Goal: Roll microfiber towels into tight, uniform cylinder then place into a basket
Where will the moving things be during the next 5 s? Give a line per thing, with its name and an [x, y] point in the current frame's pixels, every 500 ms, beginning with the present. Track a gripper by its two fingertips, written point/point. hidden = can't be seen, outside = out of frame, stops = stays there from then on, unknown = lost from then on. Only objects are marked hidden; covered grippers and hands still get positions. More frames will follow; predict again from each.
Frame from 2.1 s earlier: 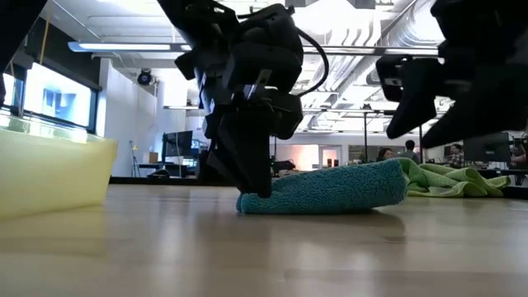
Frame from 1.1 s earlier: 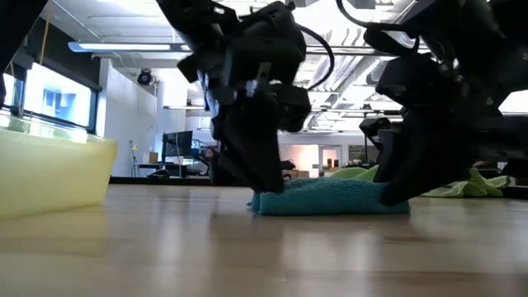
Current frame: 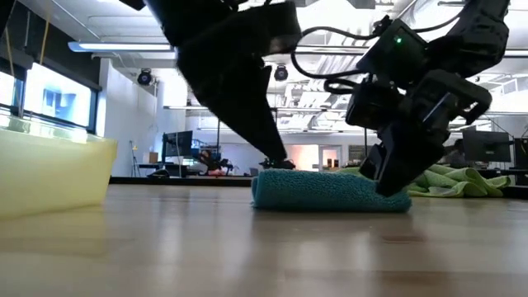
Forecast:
teal microfiber towel: [330, 192] [334, 193] [338, 194] [338, 195] [339, 195] [342, 195] [352, 190] [360, 186] [361, 187] [361, 190] [350, 177]
robot's left gripper: [284, 148]/[289, 150] [289, 183]/[292, 194] [285, 204]/[293, 200] [301, 197]/[309, 193] [312, 192]/[319, 187] [301, 173]/[304, 166] [314, 114]/[314, 103] [351, 102]/[358, 99] [377, 148]/[392, 154] [357, 180]/[371, 190] [359, 199]/[364, 202]
robot's right gripper: [391, 209]/[391, 209] [391, 206]/[391, 207] [381, 160]/[363, 168] [386, 153]/[359, 146] [379, 212]/[357, 198] [384, 220]/[376, 218] [396, 212]/[395, 213] [403, 207]/[402, 212] [402, 208]/[401, 213] [401, 208]/[400, 213] [400, 200]/[393, 211]

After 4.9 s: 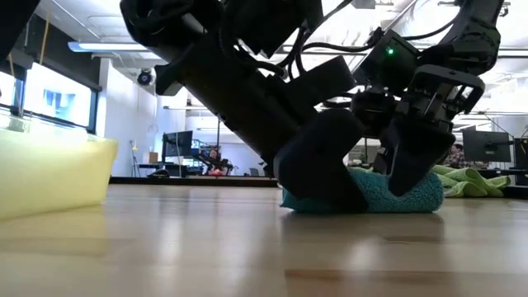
teal microfiber towel: [361, 191] [303, 124] [245, 57] [210, 17] hidden hidden hidden hidden hidden hidden hidden
robot's left gripper: [357, 197]/[366, 202] [358, 198]/[360, 199] [319, 110]/[320, 110] outside outside outside outside outside outside outside outside
robot's right gripper: [400, 203]/[395, 211] [410, 193]/[401, 209] [425, 158]/[415, 167] [410, 115]/[398, 121] [412, 102]/[400, 108] [422, 98]/[408, 105] stops

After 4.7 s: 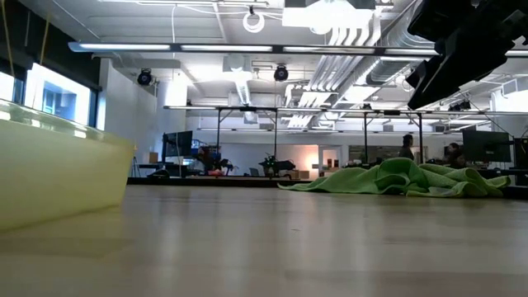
green microfiber towel: [373, 179] [373, 179] [373, 179] [373, 179] [373, 179] [373, 179] [372, 180] [371, 180] [370, 178] [364, 171] [357, 161]
robot's left gripper: outside [158, 11]/outside [261, 62]/[281, 45] [300, 104]/[316, 94] [297, 130]/[313, 122] [323, 101]/[339, 87] [325, 56]/[341, 39] [323, 55]/[339, 38] [323, 55]/[339, 39] [320, 57]/[336, 43] [310, 82]/[324, 74]
robot's right gripper: [424, 96]/[411, 105] [424, 96]/[411, 105] [425, 96]/[411, 105] [424, 96]/[411, 105] [370, 28]/[361, 39] [361, 105]/[367, 109] [380, 174]/[387, 172] [392, 190]/[397, 187] [387, 177]/[387, 177] [368, 132]/[368, 132] [393, 85]/[393, 85]

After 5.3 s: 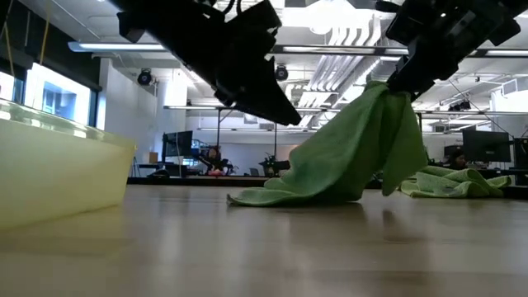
green microfiber towel: [353, 154] [356, 157] [356, 159] [356, 163] [344, 170] [333, 160] [333, 161] [333, 161] [335, 144] [326, 143] [315, 146]
robot's left gripper: [293, 114]/[303, 113] [260, 176]/[257, 181] [242, 192]/[240, 194] [238, 195]/[238, 195] [245, 116]/[245, 115] [251, 84]/[251, 84] [252, 88]/[252, 88] [252, 88]/[252, 88] [253, 56]/[253, 56] [223, 18]/[223, 18] [239, 54]/[239, 54]
robot's right gripper: [388, 91]/[388, 91] [390, 97]/[390, 97] [390, 106]/[390, 106] [389, 107]/[386, 110] [399, 114]/[382, 115] [400, 99]/[387, 107] [389, 140]/[376, 140] [383, 139]/[382, 140] [364, 74]/[364, 74] [366, 24]/[366, 24] [381, 89]/[381, 89]

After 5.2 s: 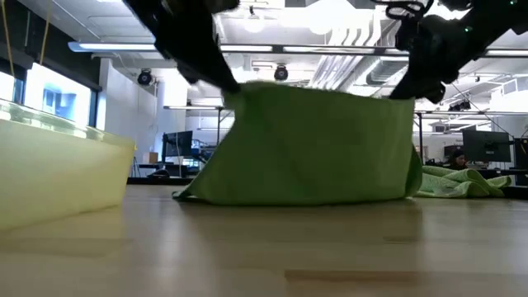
green microfiber towel: [310, 147] [314, 181] [314, 185] [312, 191] [313, 191] [317, 195] [322, 198] [323, 202] stops
pale yellow plastic basket: [60, 166] [60, 166] [60, 166] [60, 166] [59, 166] [55, 166] [51, 167] stops
robot's left gripper: [241, 83]/[241, 83] [228, 133]/[227, 133] [209, 130]/[209, 130] [178, 155]/[178, 155] [182, 153]/[182, 152] [182, 153]/[182, 152] [145, 139]/[137, 121] [212, 119]/[204, 102] [238, 127]/[234, 114] [203, 210]/[189, 213] [195, 213]/[185, 217]
robot's right gripper: [388, 104]/[388, 104] [413, 117]/[410, 123] [435, 97]/[420, 102] [512, 154]/[485, 158] outside outside outside outside [526, 161]/[526, 161] [504, 164]/[504, 164] [486, 157]/[486, 157]

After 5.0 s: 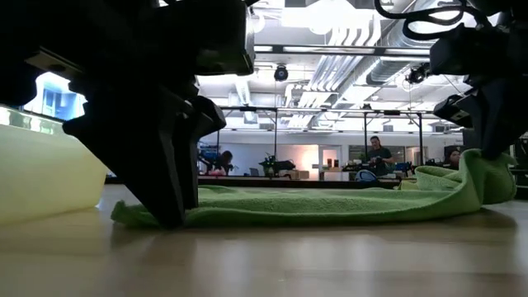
green microfiber towel: [325, 204] [313, 190] [296, 176] [289, 186] [289, 185] [289, 187] [288, 189] [288, 189] [287, 190] [288, 191] [290, 194]
robot's left gripper: [195, 213]/[185, 217] [203, 154]/[202, 154] [204, 125]/[204, 125] [208, 148]/[208, 148] [209, 148]/[209, 148] [211, 151]/[211, 151] [220, 150]/[220, 150] [213, 151]/[213, 151] [205, 155]/[205, 155] [203, 151]/[204, 155] [215, 171]/[216, 172]
robot's right gripper: [486, 157]/[486, 157] [497, 156]/[497, 156] [418, 154]/[418, 154] [388, 165]/[388, 165] [380, 163]/[380, 163] [377, 167]/[377, 167] [382, 164]/[380, 159] [394, 178]/[393, 176] [393, 179]/[391, 177] [393, 179]/[391, 177] [409, 185]/[410, 185]

